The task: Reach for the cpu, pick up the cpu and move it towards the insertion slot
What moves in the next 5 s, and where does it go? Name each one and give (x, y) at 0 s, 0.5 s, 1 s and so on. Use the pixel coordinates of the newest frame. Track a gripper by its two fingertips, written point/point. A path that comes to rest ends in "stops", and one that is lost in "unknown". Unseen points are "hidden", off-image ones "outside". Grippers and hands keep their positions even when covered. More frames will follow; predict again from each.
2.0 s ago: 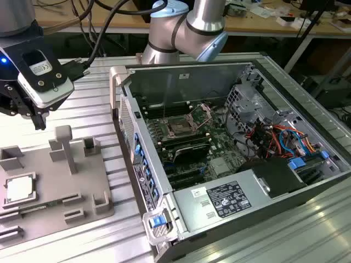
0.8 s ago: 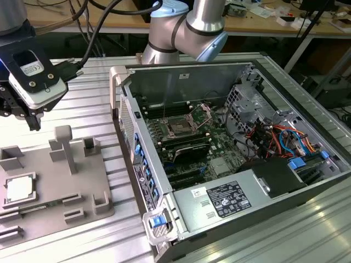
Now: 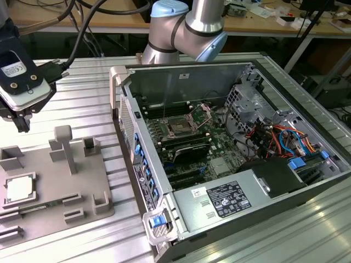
black two-finger gripper: (20, 132)/(27, 131) (18, 132)/(29, 131) (17, 133)/(30, 131) (14, 133)/(30, 131) (10, 133)/(29, 132) (5, 135)/(23, 133) (1, 137)/(16, 135) (0, 139)/(8, 136) (0, 139)/(12, 136) (0, 139)/(15, 135) (0, 139)/(16, 135)

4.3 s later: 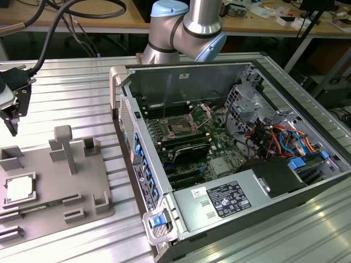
black two-finger gripper: (0, 139)/(14, 135) (0, 139)/(15, 135) (0, 139)/(17, 134) (0, 139)/(18, 134) (0, 139)/(20, 133) (0, 139)/(23, 132) (0, 139)/(25, 131) (0, 141)/(25, 133) (0, 142)/(25, 134) stops

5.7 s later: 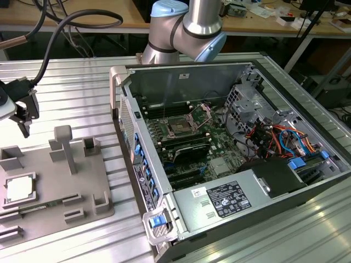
black two-finger gripper: (0, 145)/(26, 137) (0, 145)/(26, 138) (0, 146)/(27, 138) (0, 146)/(27, 138) (0, 146)/(27, 139) (0, 147)/(27, 139) (0, 148)/(28, 141) (0, 150)/(28, 142) (0, 151)/(29, 144) stops

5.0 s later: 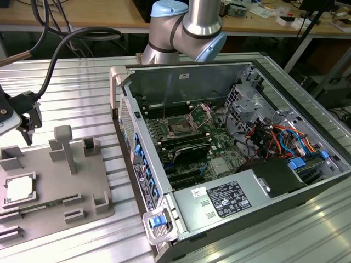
black two-finger gripper: (0, 153)/(29, 145) (0, 153)/(29, 146) (0, 154)/(30, 146) (0, 154)/(30, 147) (0, 155)/(30, 147) (0, 155)/(31, 148) (0, 156)/(31, 148) (0, 156)/(31, 148) (0, 157)/(32, 150) stops

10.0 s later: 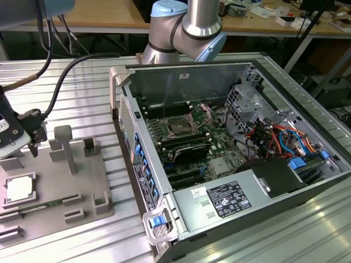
black two-finger gripper: (0, 164)/(35, 157) (0, 165)/(35, 158) (0, 166)/(36, 159) (0, 167)/(36, 160) (0, 168)/(36, 160) (0, 169)/(36, 161) (0, 170)/(36, 163) (0, 172)/(37, 164) (0, 174)/(37, 167) (0, 177)/(38, 170) (0, 179)/(38, 172)

